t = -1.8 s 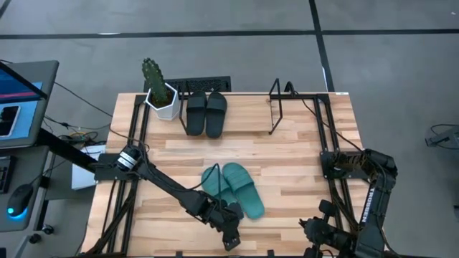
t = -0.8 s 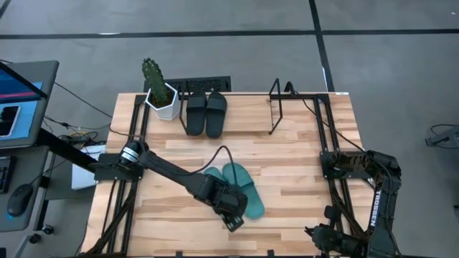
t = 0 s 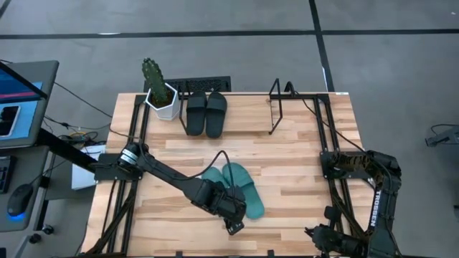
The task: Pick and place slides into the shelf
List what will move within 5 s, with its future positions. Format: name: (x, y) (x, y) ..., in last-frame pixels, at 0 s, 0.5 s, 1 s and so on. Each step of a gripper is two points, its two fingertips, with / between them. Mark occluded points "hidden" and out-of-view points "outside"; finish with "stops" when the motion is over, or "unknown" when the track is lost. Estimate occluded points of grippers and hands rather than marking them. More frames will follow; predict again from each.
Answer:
teal slide sandal: (222, 195) (222, 195) (222, 195) (222, 195) (222, 195) (222, 195) (222, 195) (221, 195) (221, 195) (219, 195) (211, 198)
robot's left gripper: (233, 207)/(237, 215) (236, 204)/(241, 212) (234, 216)/(239, 223) (230, 226)/(235, 234) (237, 226)/(240, 232) (235, 216)/(238, 222) (233, 222)/(236, 228) (233, 221)/(236, 226) (233, 221)/(235, 223) (230, 225)/(230, 225) (213, 229)/(213, 229)

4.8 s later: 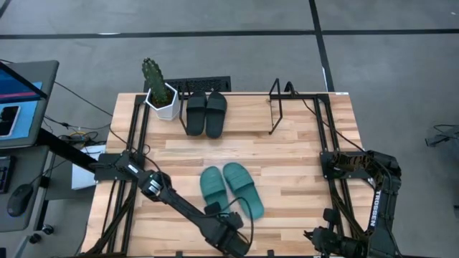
teal slide sandal: (216, 196) (203, 202) (201, 208) (199, 214) (200, 216) (204, 209) (209, 192) (223, 177) (227, 145) (228, 128) (223, 160)
robot's left gripper: (221, 226)/(221, 226) (205, 235)/(205, 235) (202, 234)/(202, 234) (197, 239)/(197, 239) (202, 229)/(202, 229) (208, 220)/(208, 220) (212, 201)/(212, 202) (224, 184)/(224, 184) (229, 152)/(229, 152) (231, 126)/(231, 126) (232, 111)/(232, 111)
robot's right gripper: (305, 235)/(305, 235) (304, 237)/(304, 237) (302, 236)/(302, 236) (301, 235)/(301, 235) (301, 235)/(301, 235) (300, 233)/(300, 233) (298, 231)/(298, 231) (291, 226)/(291, 226) (288, 210)/(288, 210) (286, 191)/(286, 191) (281, 181)/(281, 181)

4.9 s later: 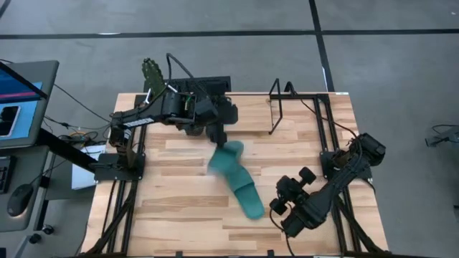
teal slide sandal: (225, 158) (217, 169) (217, 169) (217, 169) (217, 169) (217, 169) (217, 169) (217, 168) (218, 171) (217, 179) (219, 181)
robot's left gripper: (232, 111)/(232, 111) (220, 133)/(220, 133) (219, 162)/(218, 165) (218, 163)/(218, 170) (215, 165)/(215, 171) (217, 158)/(217, 164) (212, 158)/(212, 163) (217, 152)/(218, 158) (217, 162)/(217, 162) (216, 172)/(216, 172) (218, 171)/(218, 171)
robot's right gripper: (282, 181)/(282, 181) (286, 187)/(286, 187) (288, 195)/(288, 195) (291, 199)/(291, 199) (294, 199)/(294, 199) (296, 198)/(296, 198) stops

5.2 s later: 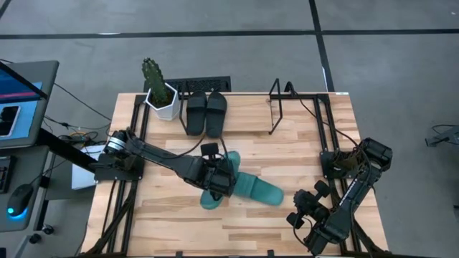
teal slide sandal: (221, 180) (229, 155) (235, 133) (235, 120) (237, 112) (237, 112) (236, 111) (237, 113) (236, 114) stops
robot's left gripper: (221, 165)/(221, 165) (229, 140)/(229, 140) (235, 118)/(235, 118) (234, 106)/(234, 106) (236, 96)/(236, 96) (237, 100)/(237, 100) (234, 95)/(234, 95) (234, 100)/(234, 100) (233, 101)/(233, 101) (234, 101)/(235, 105) (232, 98)/(234, 106)
robot's right gripper: (295, 194)/(295, 194) (295, 193)/(295, 193) (295, 191)/(295, 191) (287, 182)/(287, 182) (281, 176)/(281, 176) (282, 181)/(282, 181) (281, 183)/(281, 183) stops

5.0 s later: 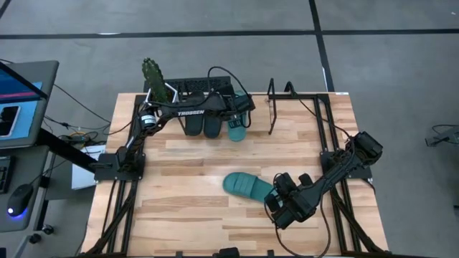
robot's left gripper: (232, 98)/(234, 106) (228, 98)/(230, 106) (226, 98)/(227, 107) (227, 102)/(228, 111) (221, 117)/(223, 127) (197, 129)/(202, 139) (191, 158)/(198, 166) (181, 161)/(187, 168) (169, 154)/(175, 161) (162, 147)/(169, 155) (160, 146)/(166, 153)
robot's right gripper: (281, 187)/(281, 187) (282, 188)/(282, 188) (282, 188)/(282, 188) (281, 188)/(281, 188) (284, 194)/(284, 194) (277, 195)/(277, 195) (268, 192)/(268, 192) (261, 192)/(261, 192) (245, 188)/(246, 188) (241, 194)/(245, 195) (245, 196)/(248, 197)

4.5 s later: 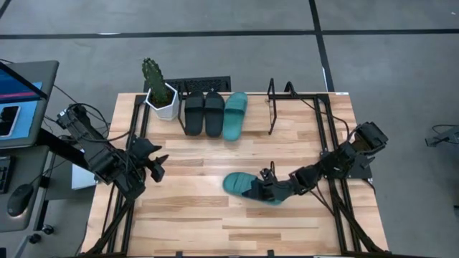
teal slide sandal: (252, 188) (253, 188) (253, 187) (253, 188) (251, 190) (248, 193) (239, 184) (234, 155) (242, 113) (245, 98) (247, 92)
robot's left gripper: (162, 147)/(169, 155) (160, 146)/(166, 153) (159, 147)/(166, 154) (162, 149)/(168, 157) (162, 150)/(169, 158) (163, 151)/(169, 159) (163, 151)/(169, 159) (159, 146)/(165, 155) (158, 150)/(163, 159) (155, 155)/(157, 166) (155, 156)/(155, 167)
robot's right gripper: (241, 194)/(245, 195) (245, 196)/(248, 197) (255, 190)/(257, 188) (285, 188)/(289, 187) (278, 197)/(283, 196) (277, 200)/(279, 200) (266, 192)/(266, 192) (259, 175)/(259, 175) (256, 142)/(256, 142) (246, 129)/(246, 129) (250, 124)/(250, 124)

